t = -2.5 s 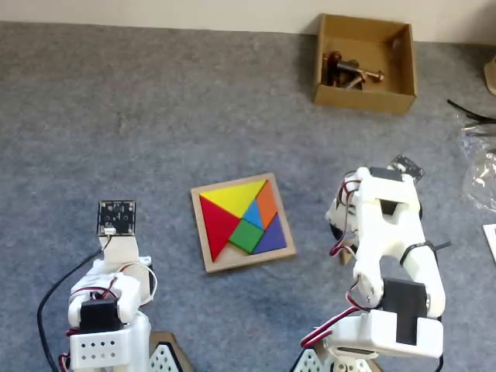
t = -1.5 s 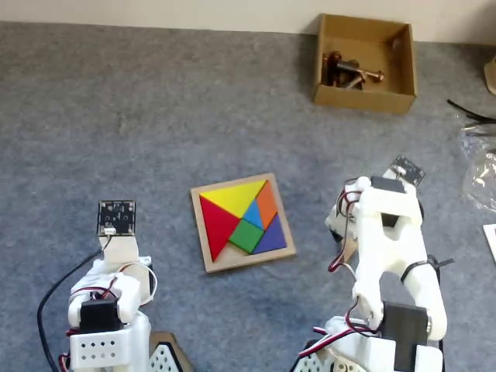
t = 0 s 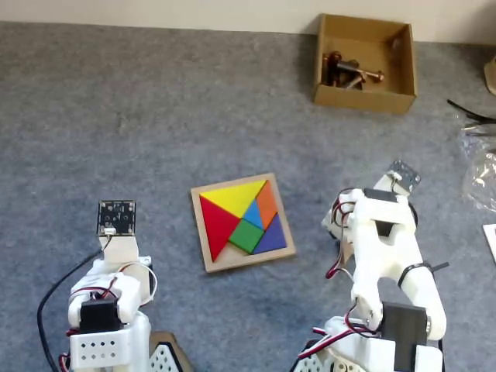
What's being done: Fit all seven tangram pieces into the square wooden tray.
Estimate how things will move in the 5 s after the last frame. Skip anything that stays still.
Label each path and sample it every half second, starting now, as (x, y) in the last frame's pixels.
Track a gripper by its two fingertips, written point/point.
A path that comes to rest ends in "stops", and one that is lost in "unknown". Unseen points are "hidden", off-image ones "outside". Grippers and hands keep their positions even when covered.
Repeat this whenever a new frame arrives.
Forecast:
tan wooden triangle: (350, 248) (344, 243) (336, 238) (327, 233) (325, 233) (324, 230) hidden hidden hidden hidden hidden
right gripper: (342, 240)/(360, 251) (339, 238)/(353, 247) (331, 232)/(346, 241) (321, 228)/(336, 237) (319, 227)/(334, 236) (319, 225)/(333, 234) (297, 229)/(312, 237) (275, 233)/(290, 241) (257, 238)/(273, 245) (246, 245)/(261, 251) (238, 251)/(253, 256)

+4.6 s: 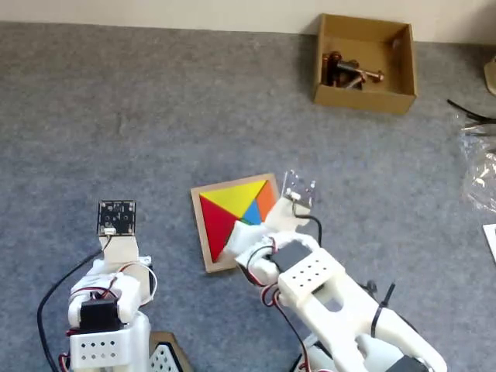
right gripper: (243, 246)/(259, 252) (236, 252)/(252, 257) (229, 253)/(245, 258) (226, 250)/(241, 255) (225, 250)/(240, 253) (226, 246)/(246, 251) (246, 239)/(266, 242) (266, 231)/(286, 232) (286, 223)/(305, 223) (316, 213)/(330, 211) (325, 211)/(335, 208)

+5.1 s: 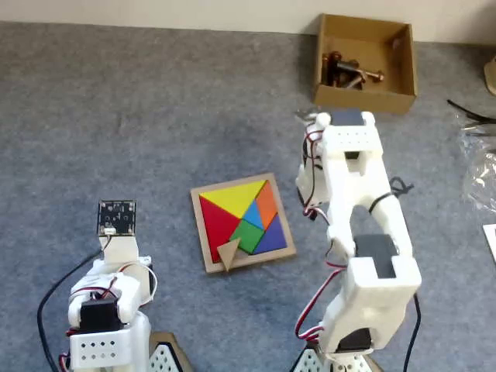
right gripper: (326, 211)/(335, 207) (299, 220)/(306, 216) (271, 229)/(277, 225) (259, 235)/(264, 231) (246, 241)/(251, 237) (239, 245)/(243, 241) (238, 245)/(243, 241) (231, 248)/(236, 244) (220, 257)/(223, 252) stops

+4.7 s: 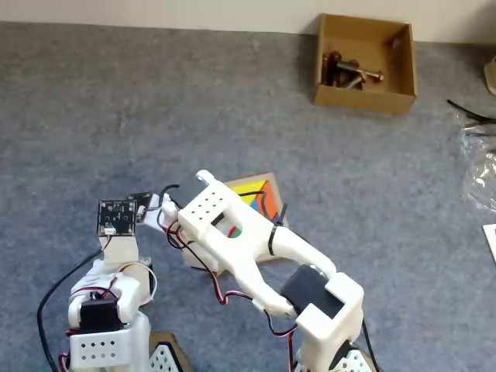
right gripper: (216, 258)/(219, 253) (219, 259)/(221, 254) (222, 257)/(224, 252) (223, 251)/(227, 246) (226, 248)/(229, 243) (230, 255)/(234, 251) (234, 263)/(238, 258) (236, 266)/(239, 261) (232, 263)/(235, 258) (226, 257)/(229, 253) (216, 248)/(220, 243)

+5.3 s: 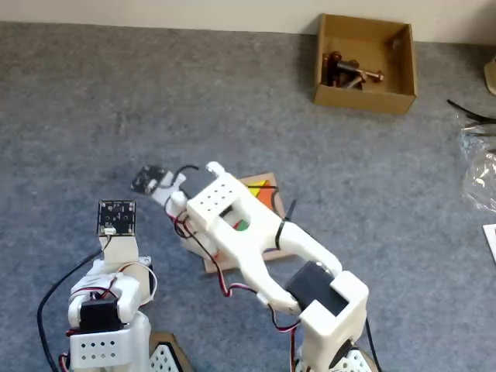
right gripper: (211, 240)/(215, 236) (217, 235)/(221, 231) (222, 231)/(227, 227) (224, 235)/(229, 231) (225, 236)/(230, 232) (221, 228)/(225, 224) (219, 240)/(224, 236) (220, 251)/(224, 247) (225, 255)/(229, 250) (236, 246)/(240, 242) (262, 227)/(267, 224)

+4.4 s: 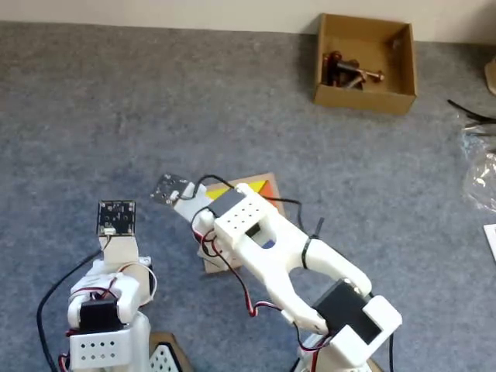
right gripper: (229, 251)/(233, 246) (255, 232)/(260, 229) (279, 218)/(285, 216) (295, 224)/(301, 222) (311, 230)/(318, 227) (315, 229)/(322, 227) (331, 221)/(337, 219) (334, 222)/(340, 220) (334, 224)/(340, 223) (334, 224)/(340, 223) (336, 220)/(342, 219)

